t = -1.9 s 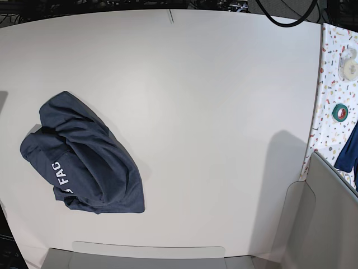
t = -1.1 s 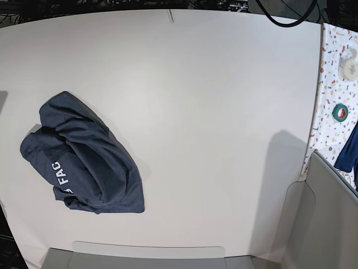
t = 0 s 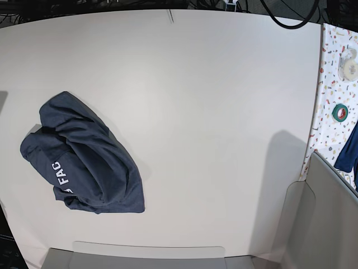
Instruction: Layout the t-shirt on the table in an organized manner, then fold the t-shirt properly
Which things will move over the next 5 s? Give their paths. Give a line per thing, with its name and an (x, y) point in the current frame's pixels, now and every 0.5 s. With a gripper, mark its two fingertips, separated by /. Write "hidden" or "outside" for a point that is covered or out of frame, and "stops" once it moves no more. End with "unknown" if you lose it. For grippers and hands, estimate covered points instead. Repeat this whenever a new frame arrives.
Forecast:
robot's left gripper: outside outside (243, 2)/(242, 2) (244, 10)/(244, 10) (250, 39)/(250, 39) (238, 67)/(238, 67) (224, 99)/(223, 99) (202, 101)/(201, 101) (163, 118)/(159, 116) (111, 133)/(105, 122) (105, 153)/(100, 139)
robot's right gripper: outside outside outside (96, 8)/(96, 8) (69, 31)/(69, 31) (69, 61)/(69, 61) (51, 92)/(51, 92) (8, 117)/(8, 117) outside outside outside

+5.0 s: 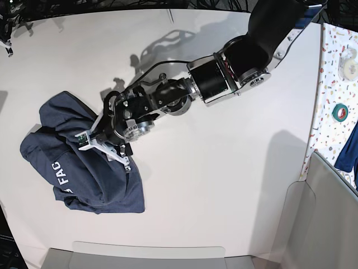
navy t-shirt: (84, 159) (84, 159) (84, 159) (89, 160) (102, 161) (113, 158) (115, 158) (116, 159) (133, 162) (149, 164) (155, 160)
robot's left gripper: (105, 153)/(100, 139) (113, 160)/(113, 160) (139, 139)/(139, 139) (153, 121)/(153, 121) (180, 125)/(180, 125) (207, 129)/(207, 129) (208, 124)/(206, 123) (171, 109)/(165, 104) (173, 103)/(166, 99) (192, 107)/(186, 103) (205, 103)/(198, 101)
robot's right gripper: outside (7, 98)/(7, 98) (39, 122)/(39, 122) (65, 111)/(64, 111) (129, 113)/(129, 113) (136, 128)/(129, 130) (51, 129)/(36, 126) (75, 117)/(63, 114) (125, 123)/(124, 124) (173, 118)/(172, 119) (188, 101)/(184, 106)

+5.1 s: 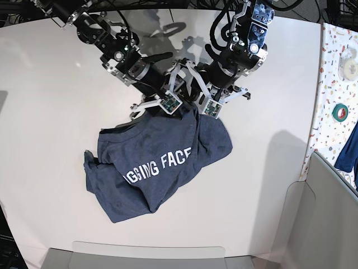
robot's left gripper: (203, 103)/(197, 101) (212, 109)/(205, 107) (212, 109)/(205, 107) (212, 109)/(205, 106) (212, 108)/(205, 106) (212, 108)/(205, 106) (212, 108)/(205, 106) (182, 93)/(173, 85) (166, 91)/(160, 79) (160, 107)/(155, 96) (168, 123)/(162, 112)
robot's right gripper: (187, 101)/(177, 111) (151, 115)/(131, 130) (66, 130)/(56, 119) (90, 144)/(83, 132) (101, 155)/(96, 142) (112, 156)/(106, 144) (111, 149)/(111, 148) (113, 147)/(113, 146) stops

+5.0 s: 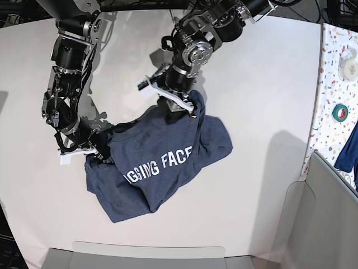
navy t-shirt: (156, 157) (156, 157) (154, 156) (153, 154) (149, 158) (151, 157) (167, 153) (171, 152) stops
robot's left gripper: (168, 123)/(162, 112) (175, 124)/(170, 113) (185, 120)/(180, 109) (181, 116)/(181, 115) (188, 141)/(187, 140) (220, 147)/(219, 146) (257, 153)/(255, 152) (257, 162)/(256, 161) stops
robot's right gripper: (113, 145)/(112, 145) (113, 145)/(112, 145) (113, 146)/(112, 145) (113, 139)/(112, 139) (90, 151)/(89, 150) (81, 151)/(80, 151) (75, 165)/(75, 165) (140, 159)/(140, 159) (166, 114)/(156, 124) (160, 102)/(154, 113) (176, 97)/(171, 108)

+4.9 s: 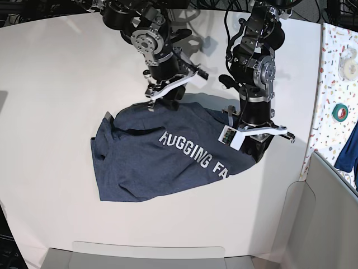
navy t-shirt: (171, 152) (171, 151) (171, 151) (171, 151) (181, 155) (199, 165) (219, 176) (248, 198) (267, 205) (273, 193) (254, 166)
robot's left gripper: (257, 160)/(255, 160) (256, 157)/(254, 156) (256, 157)/(254, 157) (256, 158)/(255, 158) (255, 158)/(254, 157) (266, 178)/(264, 177) (304, 227)/(302, 226) (341, 266)/(339, 266) outside outside outside
robot's right gripper: (170, 97)/(165, 108) (173, 97)/(168, 108) (181, 102)/(177, 113) (186, 105)/(183, 115) (171, 104)/(170, 105) (172, 140)/(171, 141) (172, 226)/(171, 227) (197, 253)/(196, 254) outside (278, 200)/(277, 201) (251, 165)/(250, 166)

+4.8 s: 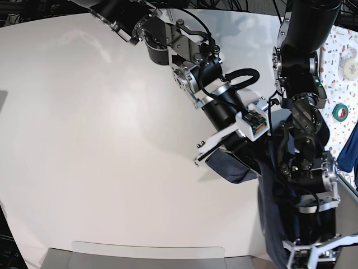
navy t-shirt: (274, 179) (224, 147) (194, 126) (182, 116) (169, 105) (168, 103) stops
robot's left gripper: outside (202, 237)/(201, 236) (135, 164)/(135, 163) (123, 148)/(117, 136) (113, 176)/(104, 163) (112, 151)/(101, 134) (143, 171)/(128, 156) (117, 150)/(101, 132) (184, 148)/(181, 146) (220, 115)/(217, 114) (162, 76)/(160, 74)
robot's right gripper: (264, 174)/(263, 175) (206, 140)/(205, 141) (118, 113)/(117, 113) (103, 96)/(96, 96) (99, 85)/(81, 86) (91, 81)/(73, 82) (89, 91)/(71, 91) (86, 115)/(67, 115) (131, 141)/(128, 141) (118, 126)/(118, 126) (82, 131)/(82, 131)

